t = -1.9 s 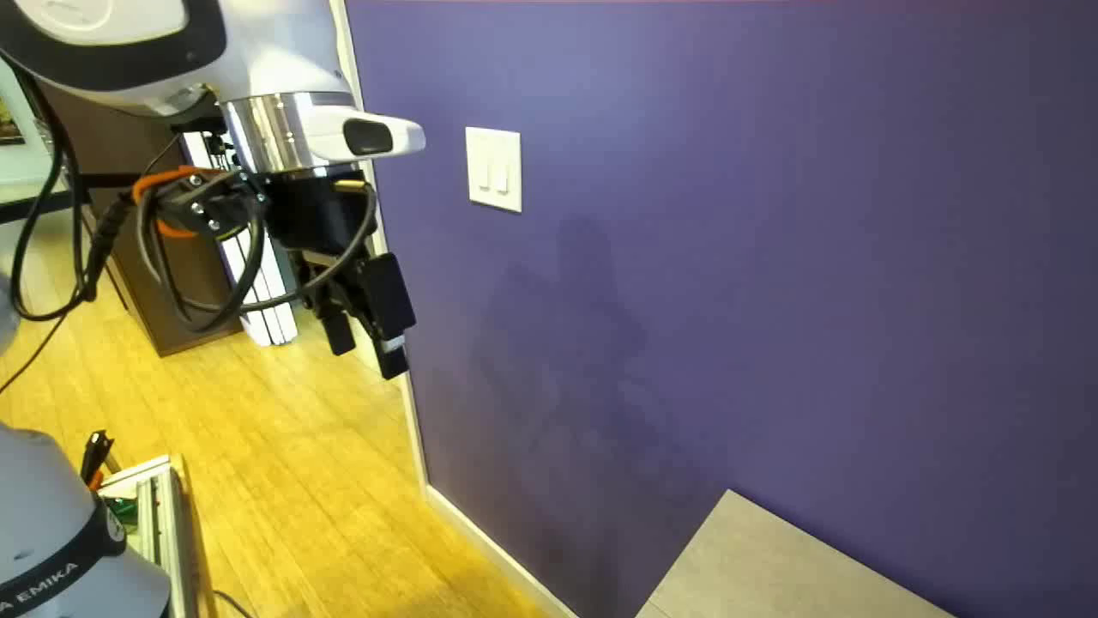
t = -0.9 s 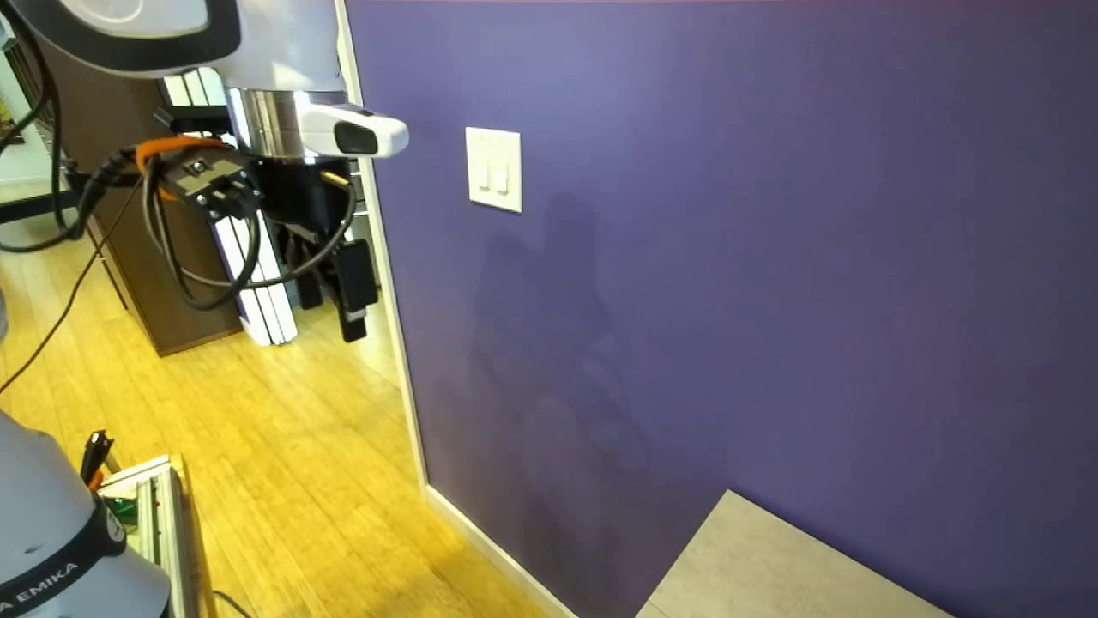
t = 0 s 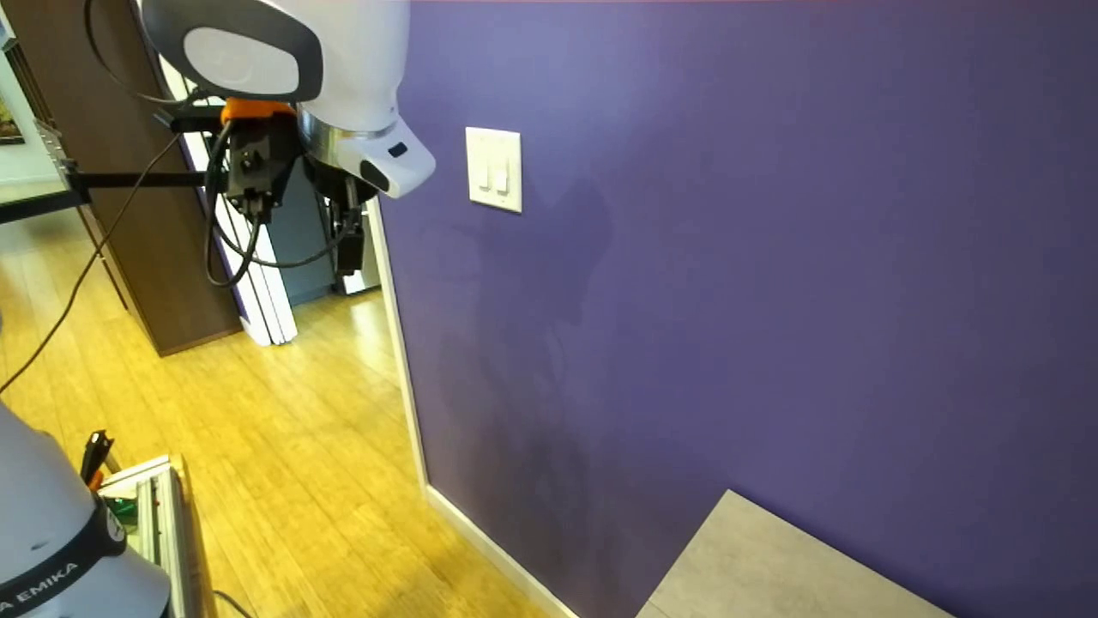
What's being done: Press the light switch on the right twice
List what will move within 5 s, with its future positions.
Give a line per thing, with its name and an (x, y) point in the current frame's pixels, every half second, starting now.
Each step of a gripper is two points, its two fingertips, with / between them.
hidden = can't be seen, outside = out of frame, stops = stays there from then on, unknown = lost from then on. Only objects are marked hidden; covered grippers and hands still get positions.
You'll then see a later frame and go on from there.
gripper: (347, 275)/(342, 224) (390, 246)/(392, 190) (407, 235)/(405, 177) (407, 223)/(411, 166) (436, 202)/(443, 146) (465, 206)/(466, 151) (490, 200)/(486, 145) (500, 191)/(495, 137) (502, 188)/(498, 134) stops

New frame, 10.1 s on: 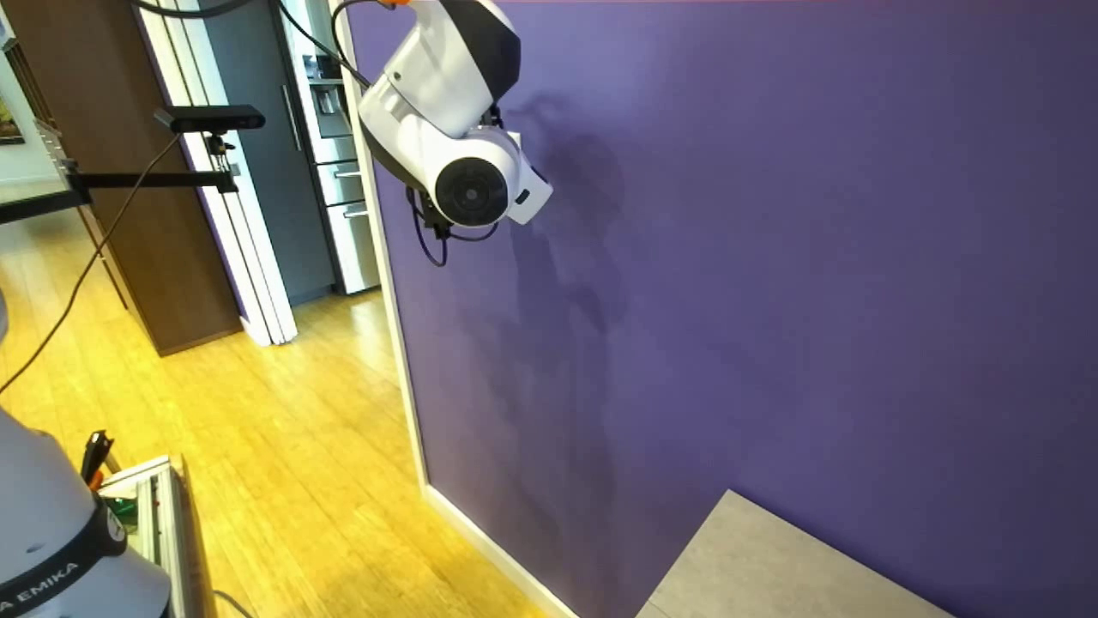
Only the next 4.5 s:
gripper: (500, 174)/(493, 119) (502, 177)/(494, 120) (492, 164)/(489, 106) (487, 162)/(486, 104) (490, 163)/(489, 106) (493, 162)/(488, 105) (489, 158)/(484, 99) (473, 139)/(453, 82) (472, 165)/(441, 123) unknown

